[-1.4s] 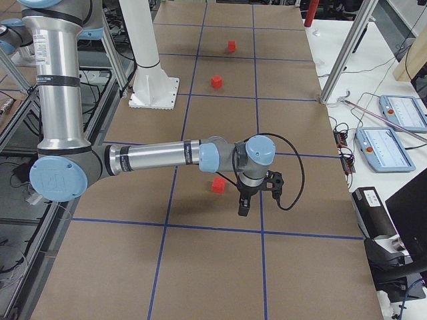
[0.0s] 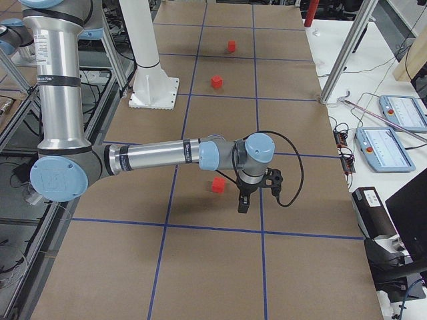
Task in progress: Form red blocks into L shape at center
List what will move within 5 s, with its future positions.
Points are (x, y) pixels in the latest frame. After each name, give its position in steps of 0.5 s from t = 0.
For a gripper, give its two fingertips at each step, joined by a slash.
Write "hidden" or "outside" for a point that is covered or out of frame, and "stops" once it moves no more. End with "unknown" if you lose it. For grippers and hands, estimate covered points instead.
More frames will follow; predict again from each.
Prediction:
red cube: (218, 185) (218, 185) (218, 185) (218, 185) (218, 185) (218, 185) (224, 175) (229, 163) (232, 145) (232, 117) (230, 92)
robot's right gripper: (242, 189)/(241, 210) (238, 177)/(238, 197) (229, 167)/(228, 186) (224, 167)/(223, 185) (222, 173)/(221, 191) (220, 173)/(219, 190) (218, 176)/(217, 191) (220, 171)/(220, 181) (236, 134)/(235, 142) (234, 96)/(232, 103) (230, 88)/(228, 94)

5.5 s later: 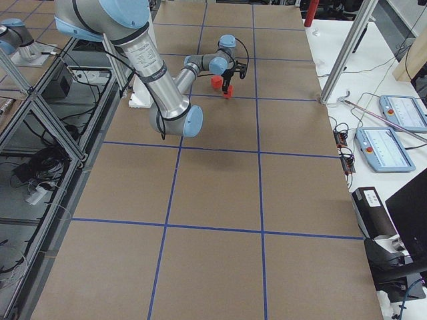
robot's left gripper: outside outside outside outside outside outside outside/(238, 0) (238, 15)/(239, 19) (228, 42)/(232, 47) (215, 61)/(221, 68) (215, 71)/(222, 78)
robot's right gripper: (227, 87)/(226, 93) (225, 88)/(223, 94) (224, 88)/(223, 94) (224, 89)/(222, 95) (223, 88)/(222, 95) (225, 83)/(222, 94) (234, 81)/(231, 94) (245, 103)/(243, 117) (248, 120)/(247, 135) stops

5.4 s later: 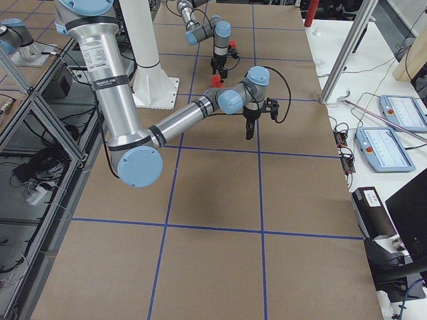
red cube: (216, 81) (218, 80) (220, 79) hidden hidden hidden hidden hidden (236, 87) stops
robot's left gripper: (213, 74)/(220, 81) (214, 76)/(219, 82) (218, 74)/(222, 78) (232, 66)/(233, 71) (242, 77)/(243, 83) (243, 84)/(243, 89) (238, 87)/(238, 93) (236, 88)/(235, 93) stops

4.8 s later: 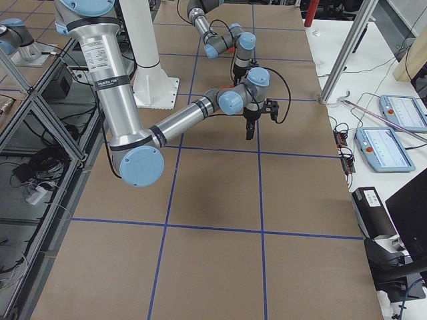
robot's left gripper: (234, 86)/(233, 92) (233, 86)/(233, 92) (232, 86)/(232, 91) (231, 87)/(230, 92) (230, 87)/(230, 92) (230, 87)/(230, 92) (230, 87)/(229, 93) (229, 84)/(228, 93) (226, 69)/(225, 78) (222, 44)/(221, 52) (225, 34)/(225, 41)

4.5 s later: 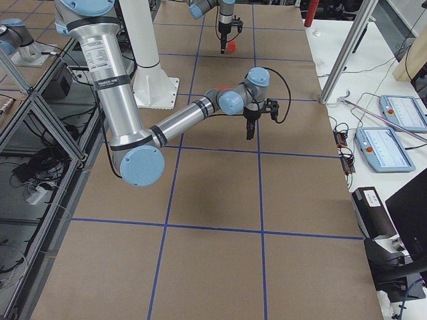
red cube: (232, 46) (232, 46) (232, 46) (232, 46) (232, 46) (231, 48) (230, 51) (228, 54) (228, 64) (229, 73) (229, 81)
robot's left gripper: (222, 44)/(221, 52) (225, 34)/(225, 41) (229, 34)/(229, 41) (230, 37)/(230, 43) (230, 39)/(231, 46) (231, 43)/(232, 47) (233, 40)/(234, 45) (228, 51)/(232, 55) (223, 66)/(230, 70) (223, 74)/(231, 76) (224, 80)/(232, 82)

